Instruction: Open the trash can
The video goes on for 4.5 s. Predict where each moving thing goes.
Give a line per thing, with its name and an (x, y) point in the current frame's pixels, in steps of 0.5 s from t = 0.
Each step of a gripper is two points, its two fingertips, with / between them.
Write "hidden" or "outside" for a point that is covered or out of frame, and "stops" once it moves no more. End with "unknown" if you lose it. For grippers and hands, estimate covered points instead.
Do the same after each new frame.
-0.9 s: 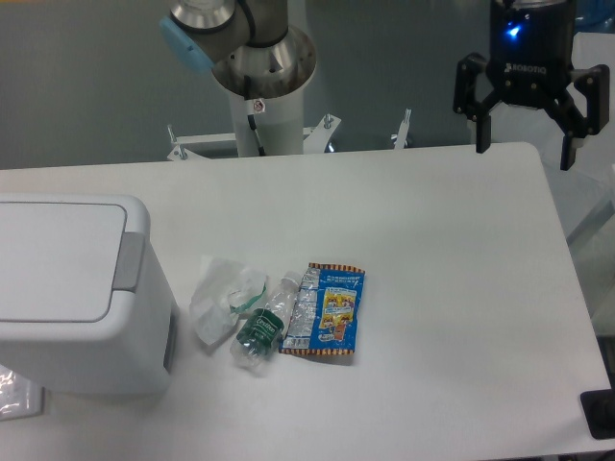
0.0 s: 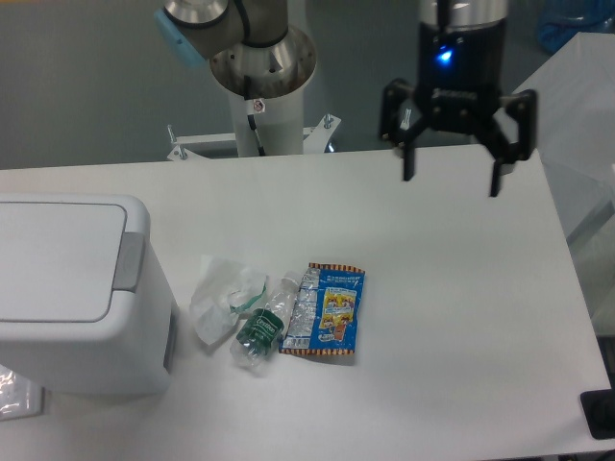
gripper: (477, 228)/(399, 210) (377, 267)/(294, 258) (273, 284)/(192, 275) (212, 287)/(134, 276) (200, 290)/(124, 277) (201, 297)/(126, 284) (201, 303)/(128, 291) stops

